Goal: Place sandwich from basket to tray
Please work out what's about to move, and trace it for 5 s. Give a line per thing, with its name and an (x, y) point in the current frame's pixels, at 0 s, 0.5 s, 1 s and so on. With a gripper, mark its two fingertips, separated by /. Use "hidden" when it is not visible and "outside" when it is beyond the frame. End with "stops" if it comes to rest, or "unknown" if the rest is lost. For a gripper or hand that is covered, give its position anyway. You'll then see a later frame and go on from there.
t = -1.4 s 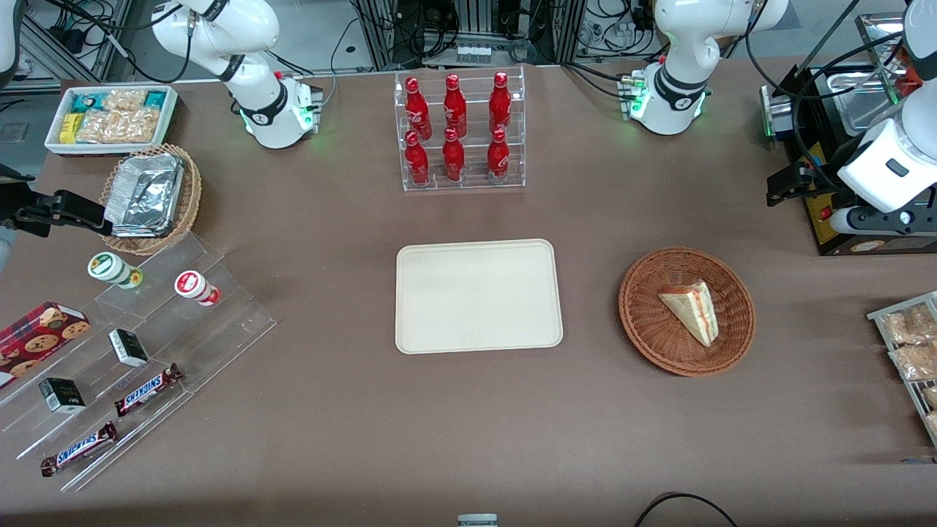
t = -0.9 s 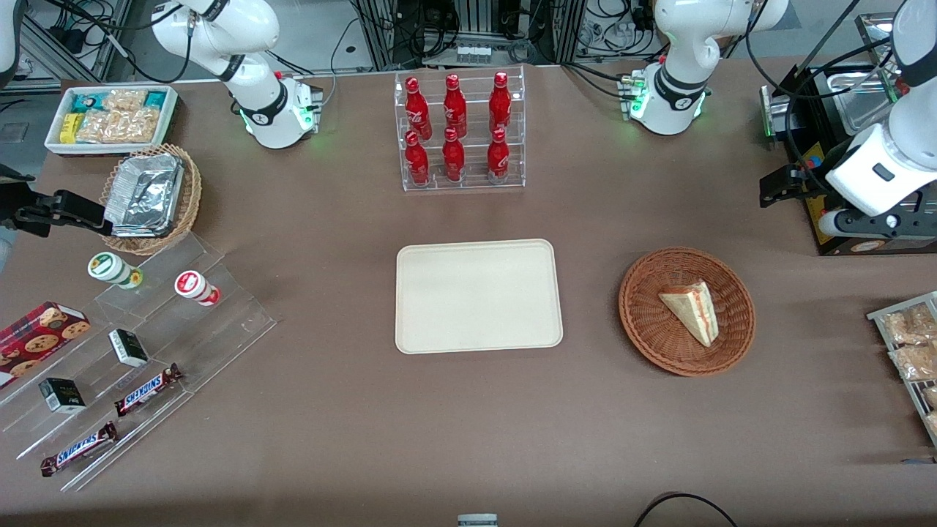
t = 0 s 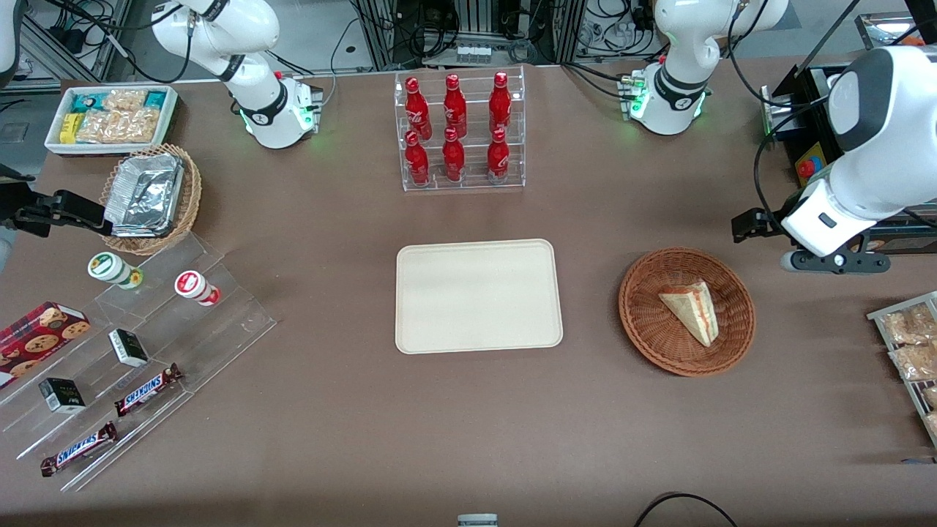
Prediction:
triangular sandwich: (693, 310) (693, 310) (693, 310) (693, 310) (693, 310) (693, 310) (693, 310) (693, 311) (694, 311) (684, 305) (634, 303)
gripper: (737, 239)/(789, 240) (720, 260)/(768, 261) (711, 273)/(756, 270) (710, 295)/(744, 275) (697, 304)/(724, 278) (689, 303)/(716, 278) (685, 307)/(710, 282) (682, 307)/(703, 286) (690, 303)/(698, 295) (688, 295)/(693, 291) (645, 287)/(651, 283)

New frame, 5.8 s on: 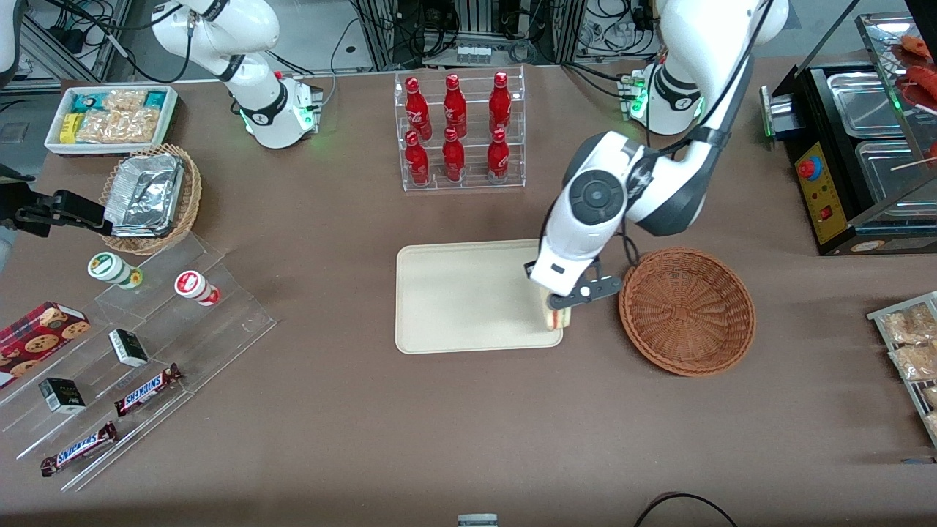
triangular sandwich: (556, 300) (506, 301) (482, 305) stops
gripper: (550, 277)/(557, 275) (499, 281)/(506, 279) (476, 288)/(482, 286) (472, 286)/(478, 284) (468, 290)/(484, 283) (449, 291)/(488, 276) (464, 291)/(507, 274) (516, 290)/(562, 271) (608, 284)/(658, 269) (695, 257)/(747, 249) (733, 208)/(790, 209)

